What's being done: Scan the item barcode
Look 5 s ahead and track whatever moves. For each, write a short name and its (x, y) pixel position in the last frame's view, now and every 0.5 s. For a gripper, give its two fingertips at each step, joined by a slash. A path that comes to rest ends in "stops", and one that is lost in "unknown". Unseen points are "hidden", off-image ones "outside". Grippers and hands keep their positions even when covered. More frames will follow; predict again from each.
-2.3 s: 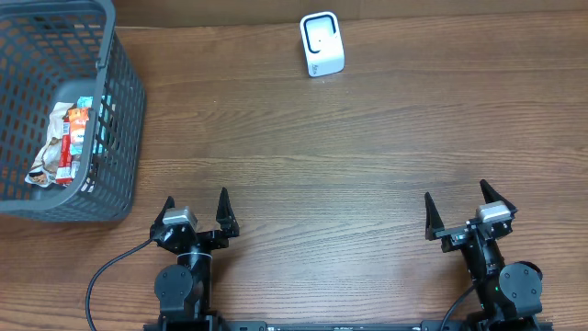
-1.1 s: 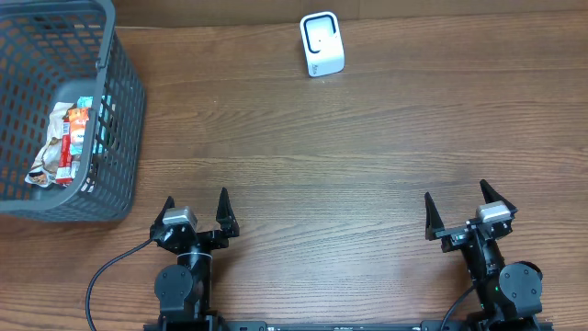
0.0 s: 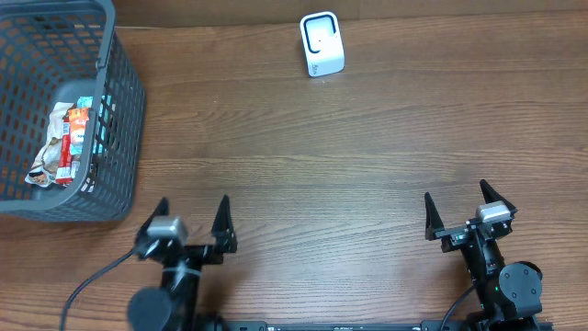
teal and orange snack packet: (86, 125) (86, 125) (86, 125) (86, 125) (86, 125) (86, 125) (86, 125) (86, 125) (85, 124) (69, 106) (62, 69)
robot's left gripper: (173, 197)/(224, 197) (129, 204)/(197, 206) (120, 123)/(193, 130) (118, 79)/(181, 79) outside/(63, 66) (3, 114)/(57, 97) (46, 118)/(90, 110) (73, 137)/(110, 128) (92, 141)/(109, 137) (87, 139)/(104, 132) (12, 84)/(36, 75)

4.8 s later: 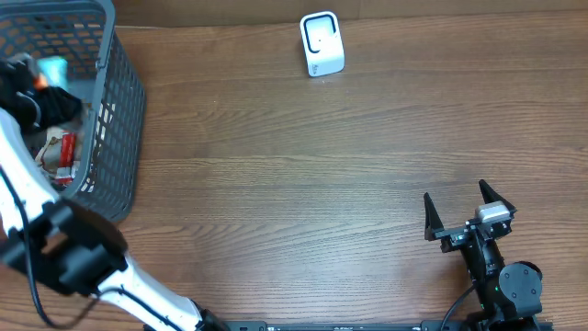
teal and orange snack packet: (50, 83) (81, 47) (164, 40) (327, 75) (362, 104) (392, 129) (402, 139) (410, 147) stops
small round container: hidden hidden (187, 78) (320, 116) (351, 138) (378, 157) (388, 165) (397, 172) stops
robot's left gripper: (49, 109)/(69, 101) (21, 67)/(48, 56) (171, 66)/(197, 62) (304, 104)/(330, 110) (358, 140)/(381, 147) (379, 143)/(401, 150) (393, 157)/(414, 164) (391, 160)/(415, 168) (383, 161)/(425, 175) (374, 123)/(421, 138) (277, 79)/(327, 89)

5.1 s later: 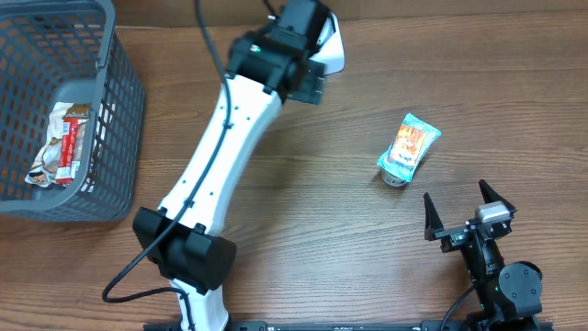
robot's left gripper: (253, 73)/(303, 83) (158, 66)/(210, 73) (85, 67)/(144, 52) (19, 97)/(73, 66) outside/(46, 84) (5, 128)/(53, 95) (15, 137)/(60, 107) (22, 149)/(65, 123) (55, 153)/(97, 141) (56, 143)/(99, 137) (60, 152)/(100, 145)

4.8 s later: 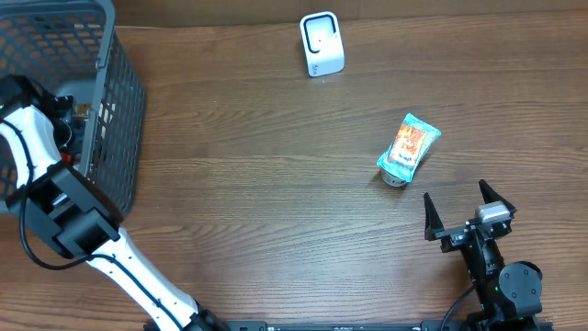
beige and brown pouch: (68, 146) (68, 146) (67, 147) (52, 116) (92, 98) (146, 84) (231, 111) (296, 157) (312, 173) stops
red stick packet: (66, 151) (66, 151) (66, 151) (53, 124) (92, 110) (144, 100) (224, 125) (291, 167) (310, 183) stops
robot's left gripper: (60, 151)/(101, 145) (69, 153)/(94, 148) (78, 151)/(83, 149) (68, 126)/(71, 125) (9, 79)/(11, 77) (116, 80)/(118, 78) (238, 113)/(241, 113) (302, 164)/(304, 164) (315, 176)/(321, 176) (304, 180)/(338, 182) (275, 146)/(320, 145)

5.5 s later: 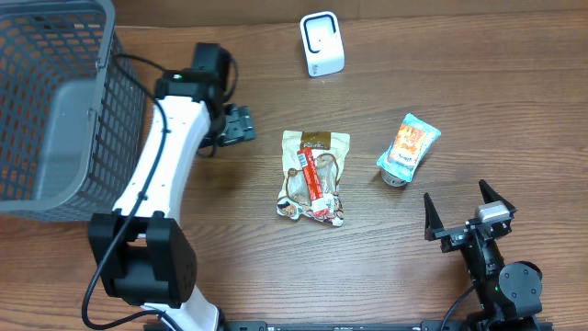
robot's left gripper: (199, 148)/(243, 136) (175, 155)/(218, 139) stops

